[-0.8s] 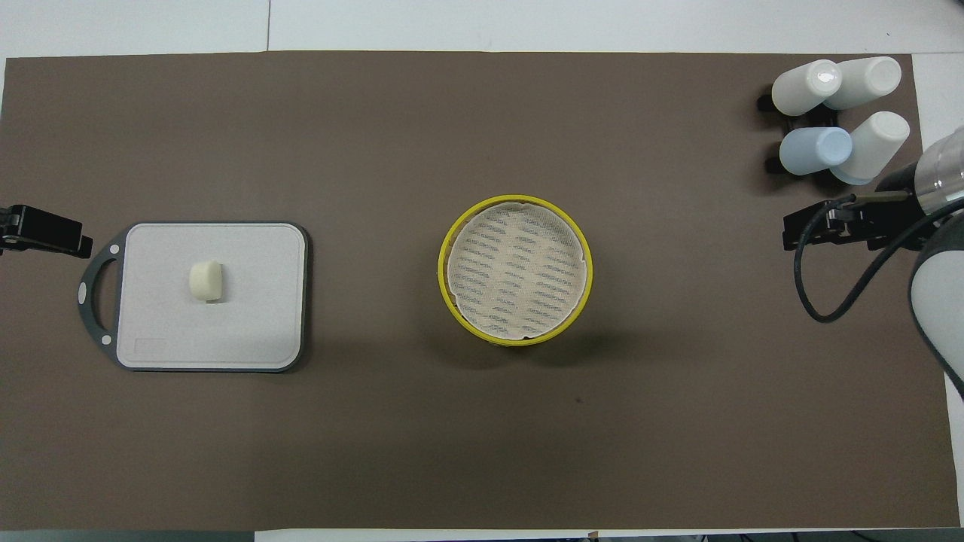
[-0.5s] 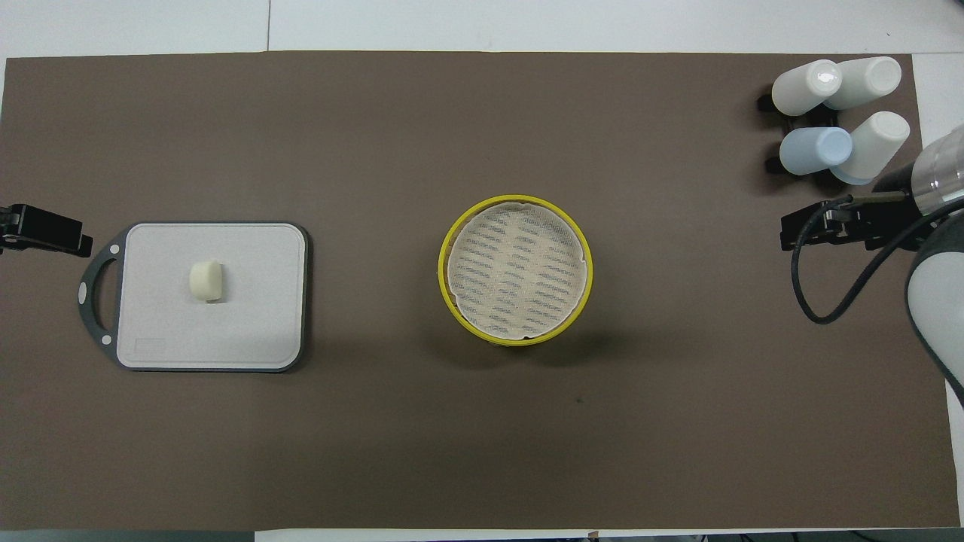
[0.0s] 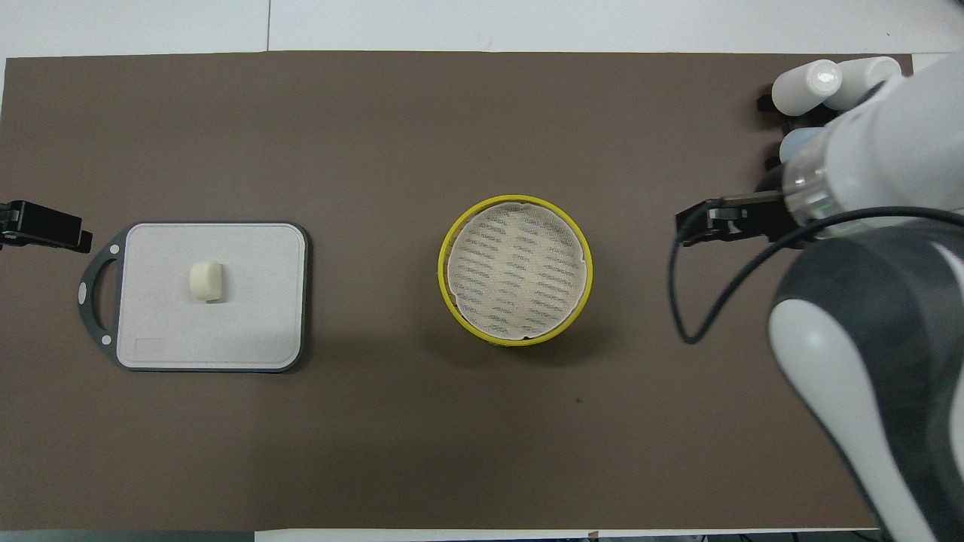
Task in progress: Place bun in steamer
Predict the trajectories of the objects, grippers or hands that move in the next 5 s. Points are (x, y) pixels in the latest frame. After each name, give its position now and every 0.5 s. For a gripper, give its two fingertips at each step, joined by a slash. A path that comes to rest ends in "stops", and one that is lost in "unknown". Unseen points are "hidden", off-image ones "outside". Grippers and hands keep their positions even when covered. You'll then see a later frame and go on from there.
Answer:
small white bun: (206, 280) (206, 280) (206, 280) (206, 280) (206, 271) (206, 263) hidden hidden hidden (493, 257) hidden
yellow-rimmed woven steamer lid: (515, 269) (515, 269) (515, 269) (515, 269) (610, 234) (711, 201) (797, 187) (797, 186) (795, 184) hidden (533, 253)
robot's left gripper: (82, 241)/(0, 240) (185, 282)/(124, 282) (219, 288)/(166, 288) (228, 281)/(183, 283) (215, 274)/(196, 275) (353, 201)/(332, 210) (506, 249)/(486, 255) (503, 254)/(479, 262) (507, 242)/(455, 263) (234, 210)/(162, 234) (84, 248)/(2, 258)
robot's right gripper: (644, 235)/(568, 240) (474, 243)/(411, 245) (475, 266)/(418, 269) (457, 272)/(438, 273) (515, 245)/(509, 246) (683, 219)/(677, 220) (690, 218)/(684, 221) (689, 218)/(683, 220) (667, 205)/(662, 208) (498, 239)/(493, 240) (463, 254)/(457, 255)

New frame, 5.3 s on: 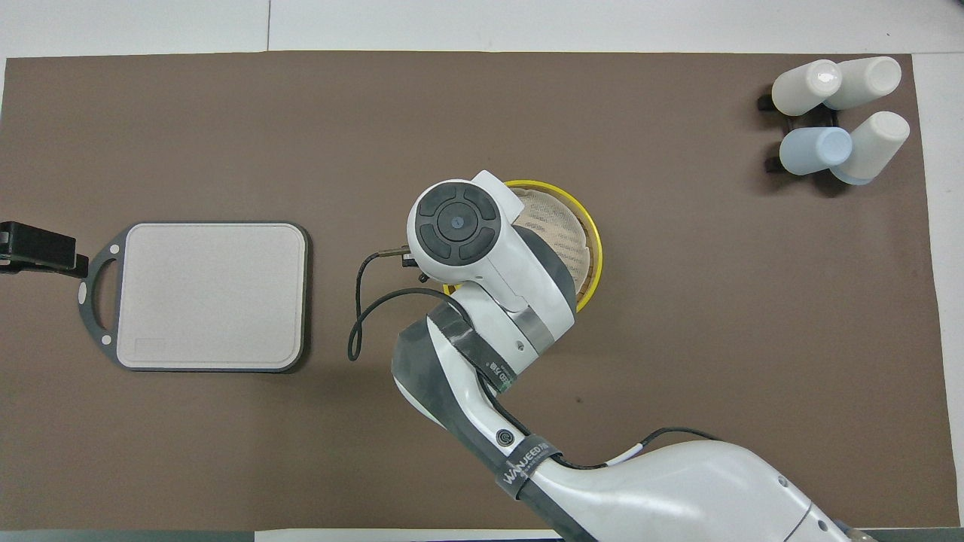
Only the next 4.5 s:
robot's left gripper: (76, 267)/outside (73, 271)/outside (76, 269)/outside (75, 257)/outside (84, 253)/outside stops
robot's right gripper: (453, 258)/(447, 258) (443, 266)/(438, 267) (444, 268)/(438, 269) (449, 275)/(435, 275) (512, 231)/(451, 227) (732, 213)/(658, 216) (801, 226)/(726, 234) (831, 235)/(754, 241) (849, 232)/(772, 235) (851, 229)/(773, 233)

